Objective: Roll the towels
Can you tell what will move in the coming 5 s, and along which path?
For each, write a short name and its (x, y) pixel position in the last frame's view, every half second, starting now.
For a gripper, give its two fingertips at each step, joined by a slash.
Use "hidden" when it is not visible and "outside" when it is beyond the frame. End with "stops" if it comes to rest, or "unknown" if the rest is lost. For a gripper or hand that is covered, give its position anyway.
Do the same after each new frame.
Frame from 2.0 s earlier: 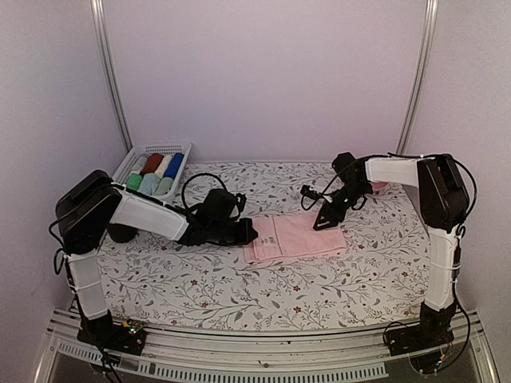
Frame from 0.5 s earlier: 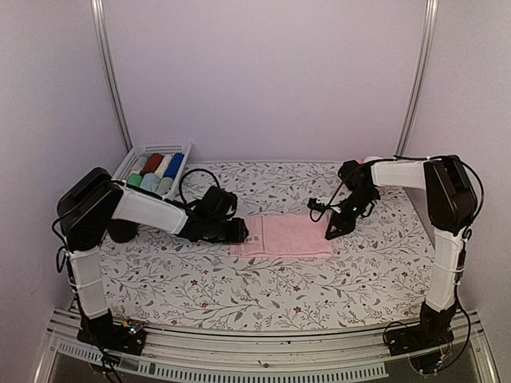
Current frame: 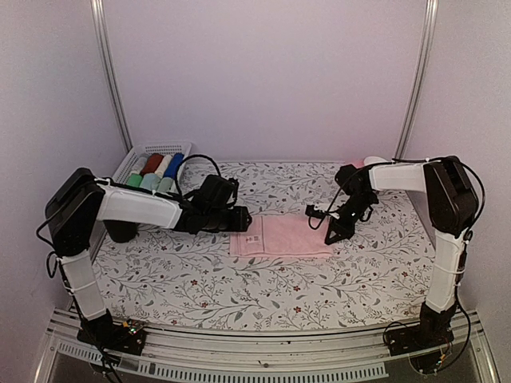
pink towel: (282, 235) (282, 235) (281, 235) (280, 235) (280, 235) (279, 235) (279, 235) (277, 238) (273, 246) (270, 253) (275, 249)
robot's left gripper: (235, 220)/(251, 220) (243, 232)/(254, 233) (241, 228)/(254, 229) (242, 218)/(253, 219) (241, 222)/(253, 224) (231, 207)/(256, 209) (223, 210)/(252, 213) (217, 205)/(246, 208) (210, 203)/(238, 205) (230, 216)/(255, 220) (229, 220)/(255, 227)
robot's right gripper: (326, 243)/(327, 242) (327, 247)/(327, 246) (320, 226)/(321, 224) (320, 219)/(321, 218) (322, 222)/(323, 220) (322, 232)/(322, 229) (328, 249)/(328, 246) (315, 265)/(315, 262) (296, 276)/(291, 266) (316, 226)/(324, 203) (317, 221)/(327, 198)

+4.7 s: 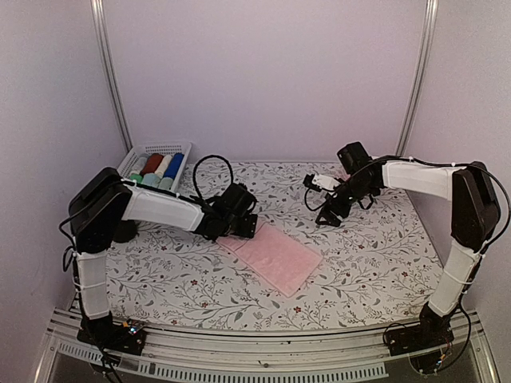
pink towel: (269, 256) (277, 245) (283, 239) (283, 239) (283, 239) (283, 239) (283, 239) (283, 239) (282, 238) (280, 236) (278, 236)
robot's left gripper: (227, 219)/(252, 224) (240, 213)/(265, 222) (256, 189)/(282, 201) (262, 218)/(277, 252) (268, 261)/(269, 294) (256, 249)/(264, 284) (257, 259)/(262, 292) (265, 257)/(268, 286) (265, 271)/(265, 274) (265, 261)/(265, 261) (262, 263)/(263, 264)
robot's right gripper: (316, 223)/(326, 200) (320, 217)/(332, 195) (337, 197)/(352, 176) (326, 212)/(334, 184) (320, 198)/(330, 174) (308, 173)/(324, 169) (315, 166)/(333, 166) (328, 180)/(346, 174) (330, 189)/(343, 169) (320, 268)/(315, 233) (309, 284)/(302, 253)

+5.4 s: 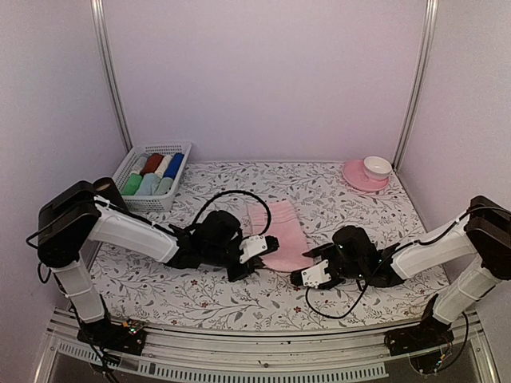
robot's left gripper: (262, 264)/(262, 265) (260, 255)/(264, 276) (266, 263)/(267, 288) (263, 266)/(264, 283) (262, 272)/(262, 274) (262, 267)/(262, 270) (262, 266)/(262, 268) (262, 265)/(262, 267) (261, 265)/(262, 267) (260, 262)/(262, 267) (248, 249)/(253, 262)
robot's right gripper: (307, 275)/(304, 255) (305, 266)/(305, 265) (298, 266)/(298, 265) (301, 272)/(301, 271) (301, 270)/(301, 269) (303, 267)/(302, 265) (307, 264)/(305, 254) (306, 253)/(306, 252) (306, 264)/(306, 263) stops

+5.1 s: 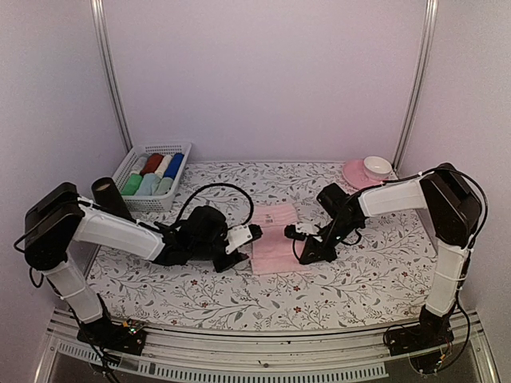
robot's left gripper: (242, 245)/(248, 259) (259, 270)/(259, 285) (258, 263)/(259, 278) (257, 260)/(258, 277) (259, 262)/(260, 272) (260, 267)/(260, 269) (258, 265)/(259, 267) (259, 269)/(259, 270) (259, 269)/(259, 271) (259, 270)/(259, 272) (252, 263)/(255, 280)
robot's right gripper: (302, 263)/(301, 262) (301, 262)/(301, 261) (301, 262)/(301, 261) (301, 263)/(300, 262) (300, 263)/(300, 262) (303, 264)/(303, 260) (304, 279)/(298, 261) (296, 270)/(294, 253) (296, 274)/(293, 259) (295, 268)/(294, 267) (293, 272)/(293, 271)

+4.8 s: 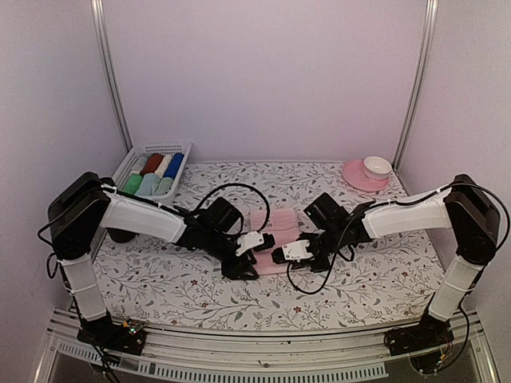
pink towel: (276, 242) (276, 246) (276, 247) (276, 248) stops
robot's left gripper: (255, 264)/(257, 278) (258, 266)/(259, 285) (261, 269)/(262, 286) (262, 277)/(262, 284) (261, 282)/(261, 284) (261, 281)/(261, 282) (261, 281)/(261, 282) (260, 280)/(261, 282) (251, 262)/(256, 275) (259, 276)/(261, 293) (263, 278)/(264, 295)
robot's right gripper: (293, 268)/(292, 267) (294, 275)/(293, 275) (296, 276)/(296, 275) (297, 276)/(297, 275) (305, 271)/(302, 263) (301, 290)/(294, 274) (295, 284)/(290, 269) (292, 279)/(292, 278) (289, 277)/(289, 275) (292, 280)/(292, 279) (293, 280)/(293, 279)

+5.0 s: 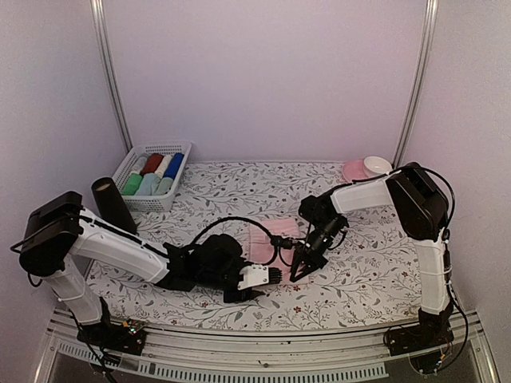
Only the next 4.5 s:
robot's left gripper: (263, 279)/(264, 295) (262, 278)/(263, 293) (265, 280)/(265, 282) (268, 284)/(268, 286) (266, 282)/(266, 283) (265, 281)/(266, 282) (265, 280)/(266, 282) (258, 258)/(264, 274) (262, 274)/(264, 294) (263, 276)/(264, 294)
robot's right gripper: (293, 280)/(293, 279) (293, 280)/(293, 279) (295, 281)/(293, 278) (306, 269)/(302, 255) (303, 279)/(297, 263) (301, 284)/(296, 270) (300, 279)/(298, 272) (297, 279)/(295, 276) (295, 281)/(294, 280) (297, 282)/(296, 281)

